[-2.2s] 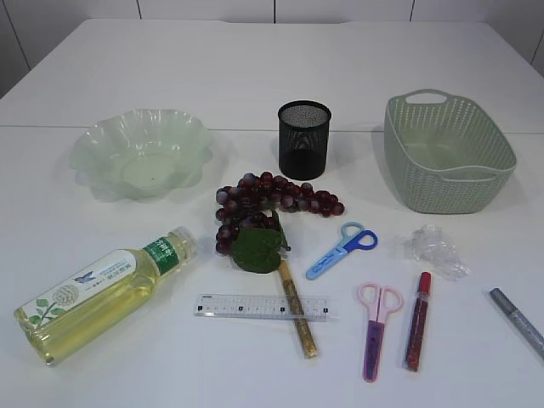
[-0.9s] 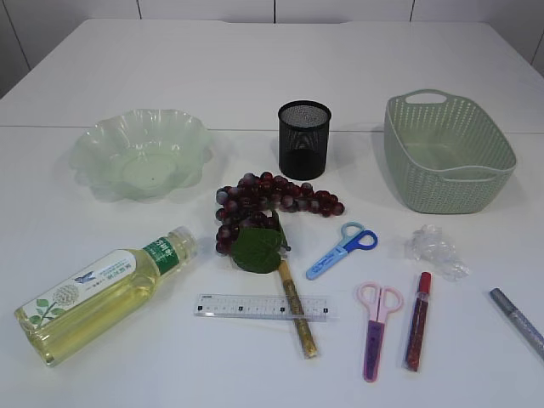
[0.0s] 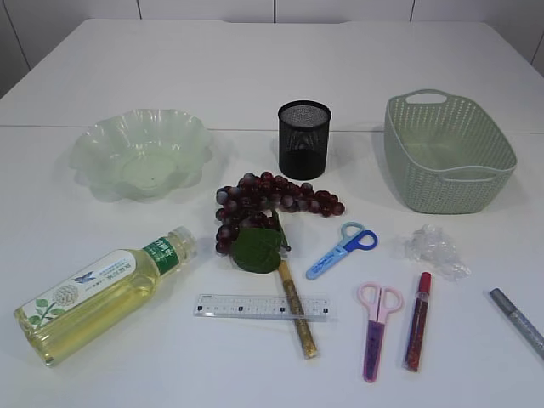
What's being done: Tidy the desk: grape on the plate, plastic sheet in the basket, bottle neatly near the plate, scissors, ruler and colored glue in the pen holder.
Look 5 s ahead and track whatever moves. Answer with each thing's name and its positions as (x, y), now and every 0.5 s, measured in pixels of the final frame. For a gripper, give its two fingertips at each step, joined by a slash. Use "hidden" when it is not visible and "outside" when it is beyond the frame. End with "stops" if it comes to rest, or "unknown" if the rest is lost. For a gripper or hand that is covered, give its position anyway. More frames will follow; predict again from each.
robot's left gripper: outside outside outside outside (116, 55)/(151, 67) (184, 119)/(220, 135) (210, 158)/(243, 171) (224, 171)/(255, 183) (225, 201)/(256, 212) (236, 211)/(254, 217) (241, 211)/(245, 213)

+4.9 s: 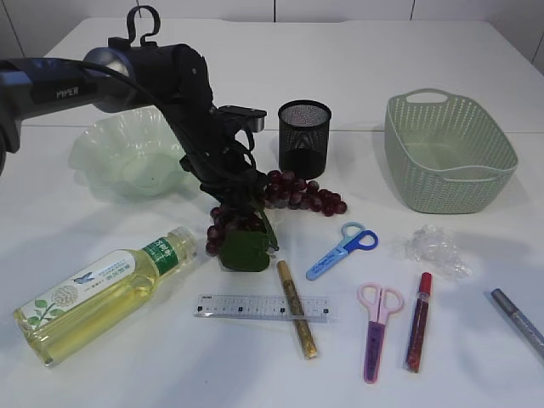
bunch of purple grapes: (265, 215) (253, 209) (244, 190) (225, 150) (167, 113) (118, 113) (124, 130) (129, 132) (137, 137) (139, 148) (142, 151)
robot's left gripper: (241, 213)/(247, 214) (235, 199)/(239, 201) (233, 179)/(238, 180) (220, 137)/(225, 138) (156, 98)/(162, 99) (86, 85)/(92, 85) (110, 111)/(117, 112) (119, 115)/(127, 115) (120, 123)/(135, 123) (114, 123)/(145, 122) (99, 114)/(134, 114)

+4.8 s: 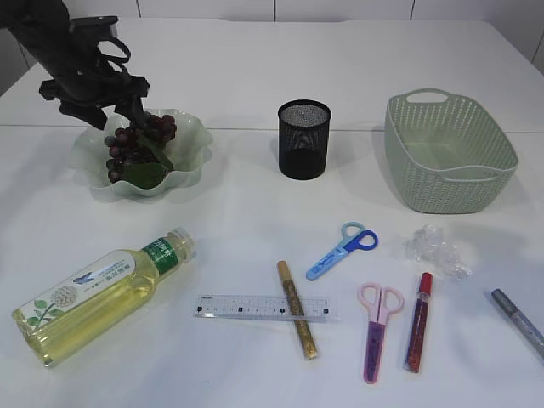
crumpled clear plastic sheet: (437, 252) (437, 252) (437, 252) (440, 252) (442, 250) (438, 249) (441, 250) (457, 227) (459, 140) (465, 101) (463, 115)
robot's left gripper: (110, 123)/(144, 122) (71, 95)/(110, 96) (58, 90)/(99, 92) (58, 89)/(98, 91) (58, 89)/(97, 91) (58, 89)/(97, 91) (58, 89)/(97, 91) (58, 89)/(97, 91) (65, 90)/(102, 90) stops
robot's right gripper: outside (508, 237)/outside (438, 234)/(483, 231) (422, 243)/(462, 238) (414, 249)/(453, 244) (428, 248)/(439, 247) (441, 252)/(443, 252) (465, 243)/(467, 243) (462, 115)/(464, 115) (466, 87)/(468, 87) (463, 116)/(467, 116)

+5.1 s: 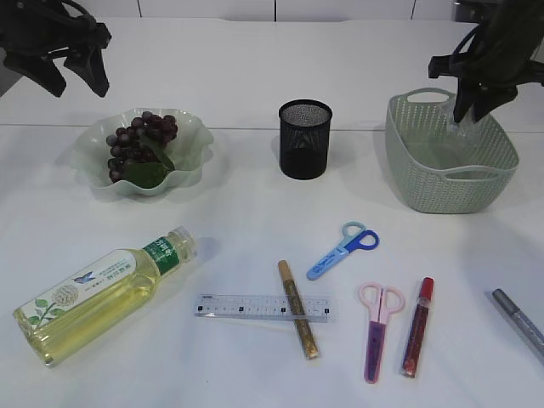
crumpled clear plastic sheet: (462, 122) (421, 150) (419, 150) stops
robot's left gripper: (65, 90)/(102, 90) (65, 89)/(102, 89) (74, 61)/(111, 60) (47, 104)/(87, 109) (74, 191)/(114, 221) (76, 194)/(111, 222) (91, 227)/(128, 259) (98, 244)/(129, 277) (106, 256)/(134, 288) (108, 264)/(135, 294) (107, 279)/(132, 305)
robot's right gripper: (458, 116)/(471, 116) (440, 114)/(479, 117) (452, 49)/(494, 56) (496, 102)/outside (537, 152)/outside (537, 152)/outside (537, 152)/outside (537, 152)/outside (538, 152)/outside (538, 152)/outside (542, 153)/outside

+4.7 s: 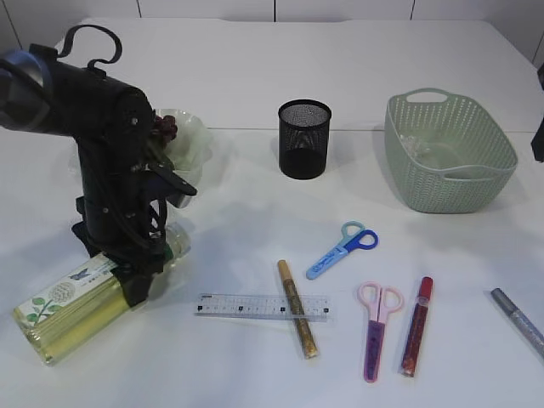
bottle of yellow tea: (99, 294) (99, 296) (99, 292) (97, 277) (67, 268) (71, 219) (74, 170) (87, 174) (100, 182) (105, 183) (106, 183)
robot's left gripper: (105, 270)/(133, 299) (109, 281)/(131, 303) (114, 291)/(140, 304) (110, 263)/(143, 271) (77, 255)/(114, 260) (43, 182)/(83, 186) (68, 143)/(106, 148) (76, 172)/(113, 174) (92, 160)/(128, 162) (97, 170)/(131, 173) (97, 170)/(131, 173)
robot's right gripper: (540, 153)/outside (542, 153)/outside (542, 153)/outside (542, 153)/outside outside outside outside outside outside stops

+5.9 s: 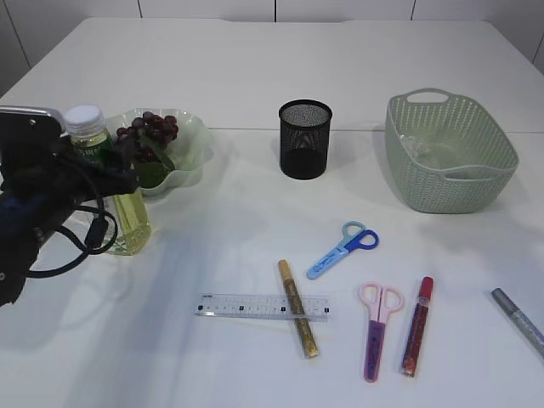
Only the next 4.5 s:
robot's left gripper: (89, 144)/(133, 147) (74, 122)/(121, 126) (51, 90)/(102, 96) (24, 92)/(69, 100) (29, 156)/(70, 169) outside outside stops
robot's right gripper: outside outside outside outside (534, 152)/outside (523, 149)/outside (507, 143)/outside (479, 155)/(521, 168) (429, 210)/(468, 219) (374, 294)/(409, 301)

